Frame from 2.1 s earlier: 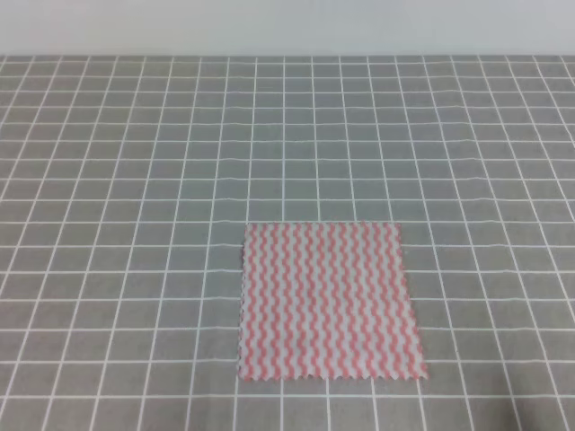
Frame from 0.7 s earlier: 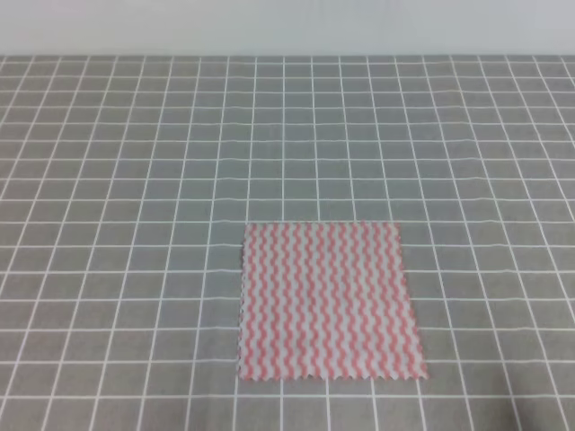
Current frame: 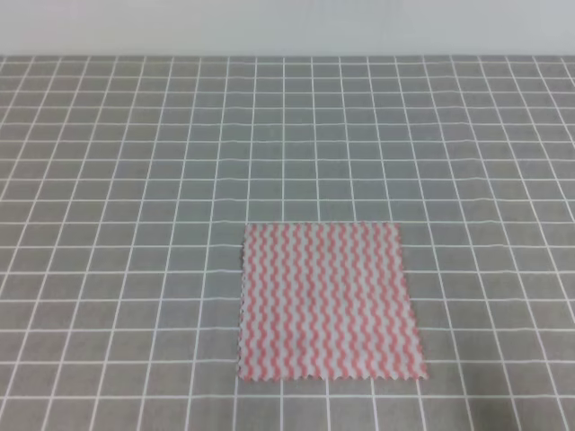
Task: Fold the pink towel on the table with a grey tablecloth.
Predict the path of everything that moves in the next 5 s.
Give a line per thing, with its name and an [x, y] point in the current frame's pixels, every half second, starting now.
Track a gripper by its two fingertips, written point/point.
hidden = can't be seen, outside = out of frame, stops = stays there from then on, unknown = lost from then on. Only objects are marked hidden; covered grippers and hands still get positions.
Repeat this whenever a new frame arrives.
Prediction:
left gripper: outside outside outside [132, 245]/[126, 312] [208, 274]/[214, 331] [208, 274]/[214, 331] [210, 276]/[216, 335] [212, 279]/[217, 338] [213, 280]/[218, 340] [215, 281]/[219, 342] [217, 283]/[220, 345]
right gripper: outside outside outside [490, 323]/[485, 340] [436, 339]/[433, 358] [412, 329]/[412, 357] [404, 321]/[404, 352] [415, 323]/[410, 357] [410, 332]/[407, 368] stops

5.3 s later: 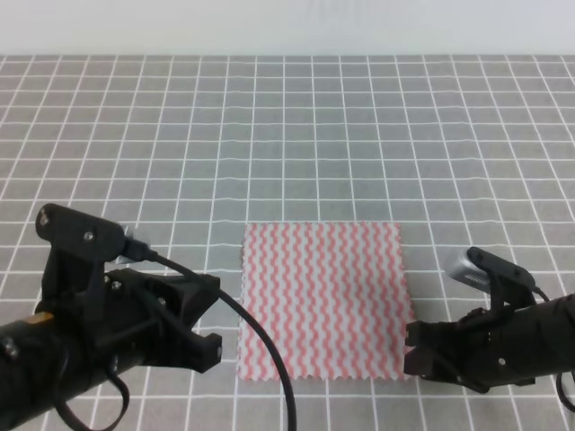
pink zigzag towel: [327, 304] [325, 302] [320, 296] [313, 286] [313, 280] [313, 279] [313, 278] [314, 276] [316, 274] [318, 271] [323, 268]
left gripper: [218, 284]/[220, 347] [218, 284]/[220, 349] [228, 296]/[233, 342] [248, 320]/[261, 347] [257, 331]/[280, 380] [255, 336]/[273, 374] [253, 341]/[266, 368] [252, 336]/[261, 355] [252, 325]/[257, 339] [254, 308]/[257, 318] [260, 280]/[263, 292]
right gripper: [408, 330]/[405, 367] [406, 318]/[405, 353] [399, 284]/[396, 317] [387, 238]/[382, 271] [380, 225]/[377, 258] [380, 225]/[377, 257] [380, 224]/[377, 256] [380, 224]/[377, 256] [380, 224]/[377, 256] [381, 224]/[380, 256] [384, 226]/[388, 256]

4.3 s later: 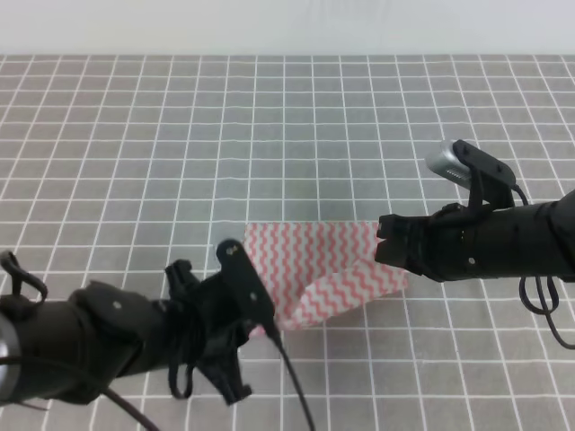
pink zigzag towel: [316, 273] [321, 269] [326, 266] [327, 263] [325, 259] stops
left gripper: [252, 319]/[255, 329] [258, 291]/[261, 302] [264, 264]/[267, 276] [268, 251]/[270, 263] [252, 243]/[255, 255] [251, 240]/[254, 251] [255, 237]/[257, 248] [256, 236]/[260, 251] [253, 237]/[260, 263] [254, 227]/[267, 261] [262, 205]/[284, 241]
right gripper: [380, 224]/[377, 256] [383, 225]/[385, 256] [386, 227]/[392, 256] [388, 224]/[395, 253] [382, 214]/[390, 243] [378, 211]/[387, 240] [375, 210]/[384, 239] stops

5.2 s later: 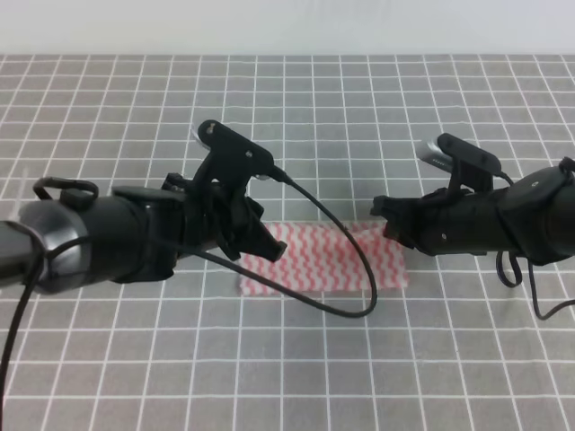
left gripper: [262, 210]/[285, 247] [258, 214]/[283, 249] [254, 218]/[281, 252] [250, 219]/[277, 251] [249, 212]/[266, 233] [252, 214]/[260, 231] [262, 230]/[260, 251] [261, 236]/[252, 258] stops
right gripper: [374, 206]/[385, 232] [370, 202]/[382, 227] [367, 199]/[379, 222] [365, 196]/[378, 219] [373, 199]/[387, 222] [377, 205]/[391, 229] [375, 215]/[390, 242] [392, 211]/[402, 242] [391, 215]/[402, 245] [390, 211]/[397, 241] [383, 212]/[390, 244]

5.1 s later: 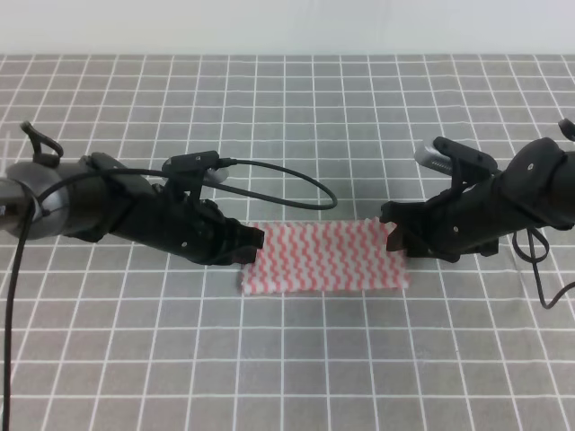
pink zigzag towel: [323, 257] [323, 257] [323, 256] [323, 256] [320, 254] [310, 255] [299, 256] [296, 255] [291, 254] [286, 256] [283, 257]
left gripper: [263, 236]/[254, 257] [263, 236]/[254, 257] [263, 236]/[254, 257] [263, 236]/[254, 257] [263, 236]/[254, 257] [263, 237]/[254, 258] [263, 237]/[254, 258] [264, 230]/[256, 250] [261, 241]/[254, 262] [253, 236]/[246, 257] [237, 222]/[231, 245]
right gripper: [382, 212]/[388, 245] [379, 212]/[383, 246] [376, 210]/[380, 245] [372, 206]/[379, 243] [365, 197]/[374, 237] [343, 193]/[349, 232] [319, 189]/[323, 228] [311, 185]/[314, 224] [293, 183]/[296, 222] [270, 192]/[275, 228] [261, 195]/[268, 230]

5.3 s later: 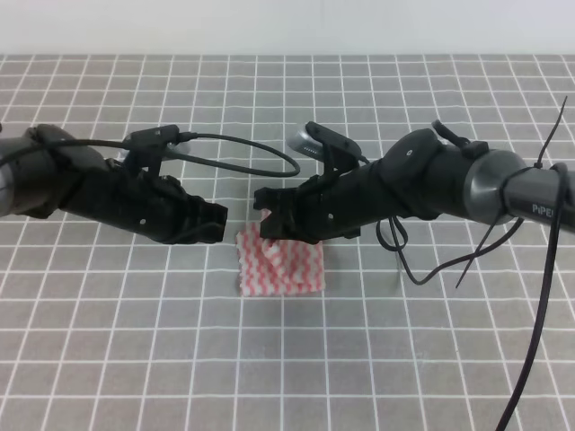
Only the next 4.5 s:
left gripper: [226, 213]/[221, 236] [226, 212]/[221, 236] [238, 210]/[236, 233] [259, 222]/[254, 245] [272, 241]/[257, 265] [279, 228]/[264, 251] [283, 217]/[268, 241] [272, 207]/[254, 226] [274, 237]/[252, 265] [271, 201]/[250, 222]
right gripper: [255, 198]/[262, 232] [253, 197]/[255, 232] [267, 205]/[270, 239] [287, 217]/[299, 252] [294, 220]/[309, 256] [300, 211]/[315, 248] [306, 204]/[320, 242] [306, 215]/[320, 254] [307, 225]/[322, 266] [326, 203]/[340, 241]

